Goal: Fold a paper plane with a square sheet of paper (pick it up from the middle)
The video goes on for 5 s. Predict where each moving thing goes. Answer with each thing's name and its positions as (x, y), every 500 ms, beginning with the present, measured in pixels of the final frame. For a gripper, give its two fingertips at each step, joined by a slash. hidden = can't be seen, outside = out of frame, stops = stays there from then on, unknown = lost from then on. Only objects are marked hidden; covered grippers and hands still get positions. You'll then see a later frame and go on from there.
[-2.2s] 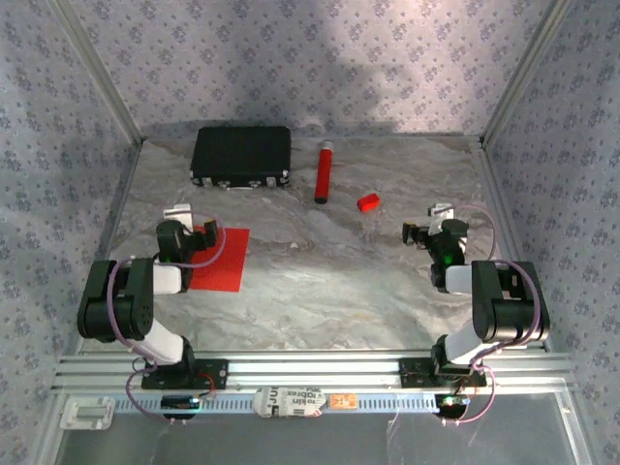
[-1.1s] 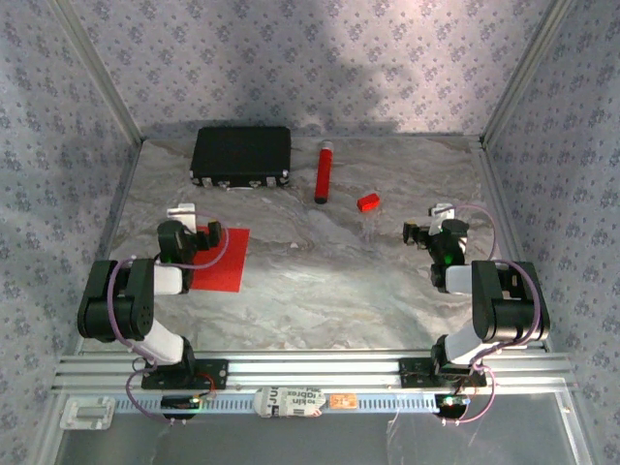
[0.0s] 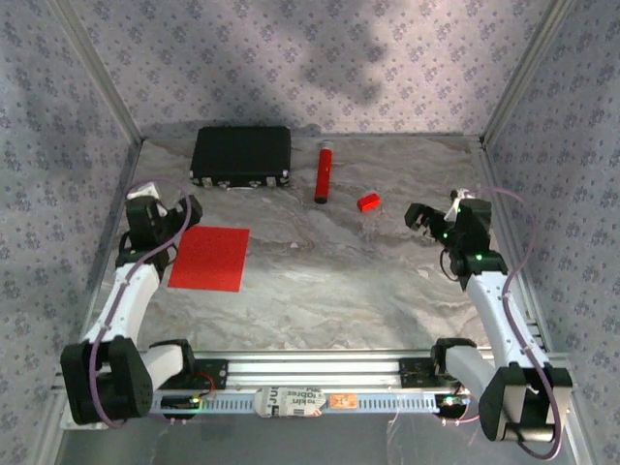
red square paper sheet: (209, 258) (218, 257) (227, 255) (239, 260) (257, 274) (263, 277) (282, 275) stops
robot's left gripper: (161, 218)/(191, 202) (203, 258)/(226, 239) (214, 259)/(237, 241) (251, 271)/(274, 254) (237, 273)/(261, 256) (252, 274)/(277, 262) (274, 272)/(299, 258) (255, 262)/(286, 252) (249, 261)/(281, 254) (263, 269)/(296, 266) (266, 269)/(299, 267)
robot's right gripper: (412, 210)/(441, 222) (371, 233)/(398, 245) (355, 247)/(383, 259) (360, 248)/(387, 263) (357, 246)/(384, 259) (355, 246)/(383, 258) (362, 245)/(389, 258) (367, 250)/(393, 263) (345, 252)/(374, 260) (339, 259)/(370, 266) (337, 262)/(368, 268)

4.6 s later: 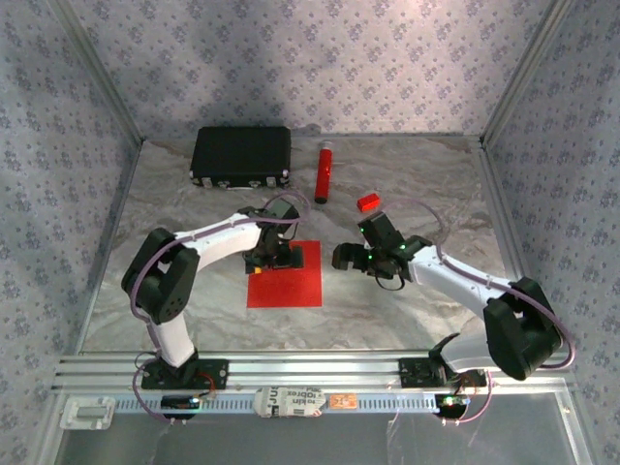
red square paper sheet: (285, 274) (285, 274) (285, 274) (285, 274) (285, 274) (285, 275) (300, 272) (325, 267) (334, 266) (332, 268) (329, 270)
robot's left gripper: (262, 271)/(295, 267) (266, 270)/(299, 269) (268, 271)/(301, 272) (268, 272)/(301, 273) (269, 272)/(301, 273) (272, 272)/(300, 273) (285, 273)/(300, 272) (317, 268)/(327, 266) (338, 260)/(346, 255) (327, 271)/(335, 267) (321, 270)/(329, 265)
robot's right gripper: (338, 261)/(369, 267) (337, 263)/(368, 268) (337, 262)/(369, 268) (339, 260)/(370, 267) (343, 261)/(374, 268) (346, 258)/(377, 267) (370, 247)/(399, 264) (380, 249)/(406, 268) (380, 246)/(405, 261) (370, 255)/(395, 270) (368, 257)/(395, 272)

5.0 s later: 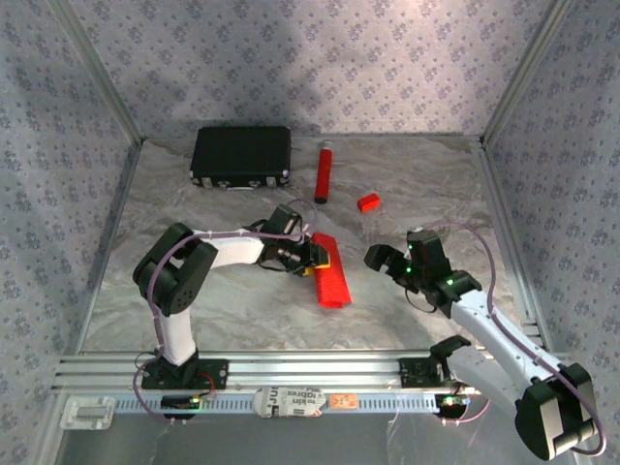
red square paper sheet: (329, 270) (327, 273) (321, 275) stops
robot's left gripper: (321, 270)/(329, 265) (312, 273)/(327, 267) (302, 275)/(317, 271) (300, 276)/(315, 273) (299, 276)/(315, 273) (299, 276)/(315, 273) (299, 275)/(318, 272) (295, 276)/(309, 270) (301, 276)/(311, 271) stops
robot's right gripper: (369, 257)/(395, 272) (353, 264)/(380, 274) (347, 269)/(375, 278) (345, 272)/(374, 281) (341, 275)/(360, 281) (328, 275)/(330, 276) (327, 278)/(328, 279) (325, 279)/(326, 279) (325, 279)/(326, 279) (324, 278)/(327, 279) (353, 257)/(359, 261)

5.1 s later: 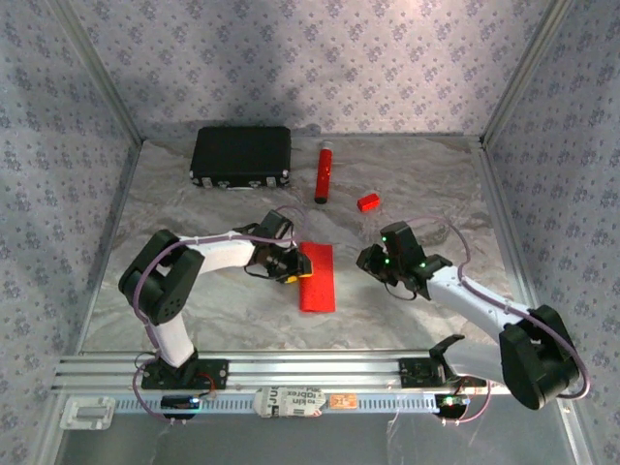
robot's right gripper: (359, 261)/(366, 266) (365, 268)/(372, 273) (365, 270)/(372, 275) (365, 270)/(372, 275) (364, 271)/(372, 276) (365, 271)/(372, 276) (365, 272)/(373, 277) (365, 272)/(373, 277) (362, 275)/(370, 280) (339, 275)/(340, 275) (321, 273)/(322, 273)

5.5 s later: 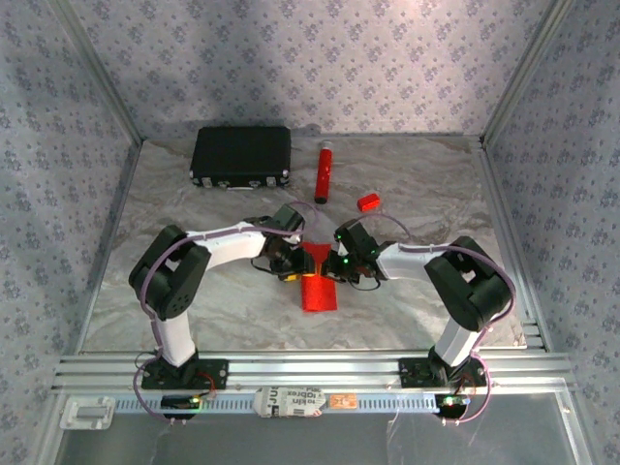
robot's left gripper: (298, 277)/(310, 274) (304, 262)/(309, 259) (316, 269)/(316, 269) (309, 280)/(309, 280) (304, 276)/(305, 276) (307, 268)/(308, 268) (300, 266)/(302, 266) (303, 254)/(305, 253) (312, 254)/(314, 253) (309, 259)/(311, 258) (311, 252)/(313, 251)

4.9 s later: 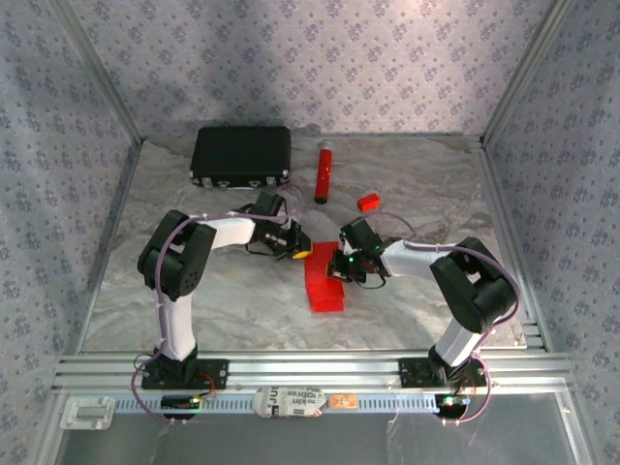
robot's left gripper: (310, 253)/(312, 252) (307, 252)/(308, 252) (310, 244)/(311, 243) (308, 248)/(309, 248) (302, 241)/(304, 240) (316, 247)/(318, 246) (310, 257)/(312, 256) (307, 250)/(309, 249) (301, 245)/(305, 244) (314, 266)/(316, 265) (312, 276)/(314, 275)

